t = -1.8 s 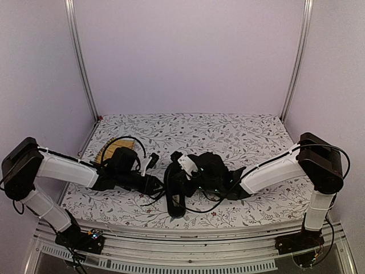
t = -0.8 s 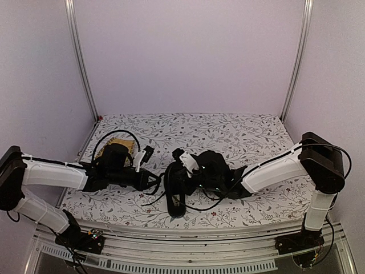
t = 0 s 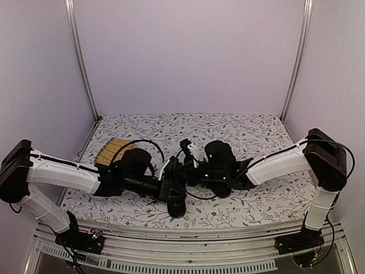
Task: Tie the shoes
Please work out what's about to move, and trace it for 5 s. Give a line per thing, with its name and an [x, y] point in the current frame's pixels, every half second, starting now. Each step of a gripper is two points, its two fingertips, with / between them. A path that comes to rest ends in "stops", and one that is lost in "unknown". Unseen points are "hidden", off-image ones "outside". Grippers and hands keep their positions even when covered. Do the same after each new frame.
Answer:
robot's left gripper: [186, 196]/[186, 196] [198, 189]/[198, 189] [173, 192]/[182, 193] [157, 176]/[166, 176] [167, 173]/[173, 172] [169, 174]/[174, 172] [171, 174]/[173, 173] [171, 174]/[171, 174] [168, 175]/[168, 175] stops
robot's right gripper: [175, 171]/[175, 171] [176, 169]/[176, 169] [174, 169]/[174, 169] [172, 173]/[172, 173] [169, 175]/[170, 175] [168, 179]/[169, 179] [169, 180]/[169, 180] [169, 183]/[174, 178] [182, 186]/[188, 179] [180, 191]/[184, 187] [181, 188]/[181, 187]

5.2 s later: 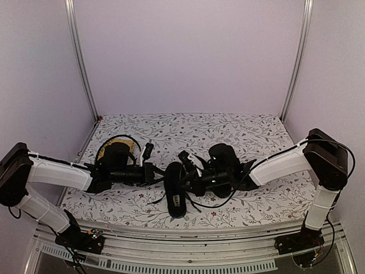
robot's left gripper: [168, 176]/[168, 175] [168, 175]/[168, 175] [165, 184]/[165, 184] [159, 194]/[159, 194] [151, 192]/[156, 193] [155, 181]/[161, 181] [159, 185]/[163, 185] [162, 186]/[163, 186] [163, 185]/[163, 185] [163, 186]/[163, 186] [160, 182]/[164, 183]
robot's right gripper: [176, 187]/[176, 187] [167, 197]/[167, 197] [171, 194]/[172, 193] [174, 193]/[174, 193] [173, 195]/[173, 195] [173, 195]/[173, 195] [171, 194]/[172, 194] [168, 190]/[168, 190] [167, 190]/[167, 190] [164, 188]/[164, 188] [164, 188]/[164, 188]

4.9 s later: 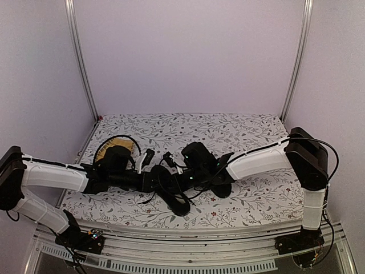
robot's left gripper: [162, 184]/[165, 184] [149, 177]/[156, 176] [150, 184]/[155, 183] [156, 182]/[160, 181] [157, 180]/[162, 179] [146, 167]/[155, 165] [151, 180]/[158, 177] [160, 184]/[160, 184] [166, 194]/[166, 194] [166, 199]/[166, 199] [163, 195]/[163, 195]
robot's right gripper: [164, 188]/[164, 188] [164, 189]/[165, 189] [165, 189]/[165, 189] [165, 189]/[165, 189] [165, 189]/[165, 189] [166, 189]/[166, 189] [166, 189]/[166, 189] [169, 190]/[169, 190] [186, 193]/[186, 193] [190, 202]/[190, 202] [180, 216]/[180, 216]

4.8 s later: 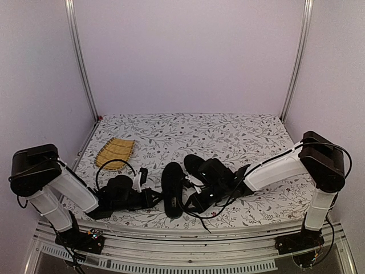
robot's left gripper: [163, 196]/[163, 196] [161, 189]/[161, 189] [155, 188]/[155, 188] [157, 196]/[159, 197] [144, 179]/[155, 185] [155, 179]/[159, 181] [161, 182]/[164, 184] [163, 182]/[165, 183] [162, 187]/[164, 188] stops
robot's right gripper: [184, 211]/[184, 211] [182, 209]/[182, 209] [175, 184]/[176, 184] [173, 192]/[173, 192] [171, 196]/[171, 196] [172, 198]/[172, 198] [172, 197]/[172, 197] [172, 197]/[172, 197] [170, 195]/[171, 195] [167, 190]/[167, 190] [165, 190]/[166, 190]

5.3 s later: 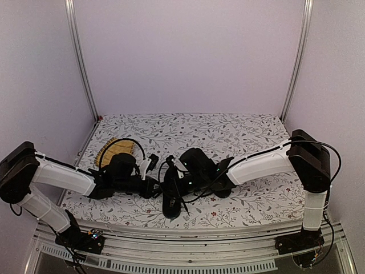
robot's left gripper: [165, 187]/[165, 188] [163, 189]/[163, 189] [163, 187]/[163, 187] [163, 187]/[163, 187] [151, 177]/[158, 179] [158, 182]/[164, 183] [168, 174]/[172, 176] [171, 181]/[173, 183] [170, 183]/[170, 183] [170, 186]/[170, 186] [165, 187]/[165, 187]
robot's right gripper: [167, 190]/[167, 190] [168, 186]/[168, 186] [167, 185]/[167, 185] [166, 185]/[167, 185] [168, 187]/[169, 187] [171, 189]/[171, 189] [173, 191]/[173, 191] [173, 191]/[173, 191] [175, 193]/[175, 192] [177, 201]/[178, 201] [177, 200]/[178, 200]

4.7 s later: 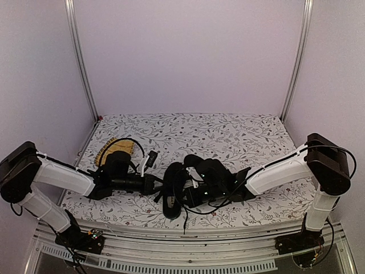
robot's left gripper: [168, 185]/[168, 185] [162, 186]/[166, 187] [162, 177]/[166, 178] [163, 185]/[165, 186] [165, 183]/[165, 183] [166, 179]/[166, 179] [166, 177]/[166, 177] [165, 177]/[165, 177] [163, 179]/[163, 179] stops
robot's right gripper: [178, 201]/[178, 201] [177, 199]/[177, 199] [177, 199]/[177, 199] [177, 199]/[177, 198] [177, 198]/[177, 198] [170, 186]/[170, 186] [167, 189]/[167, 189] [166, 185]/[166, 185] [164, 182]/[165, 182] [162, 184]/[163, 184] [162, 184]/[162, 184]

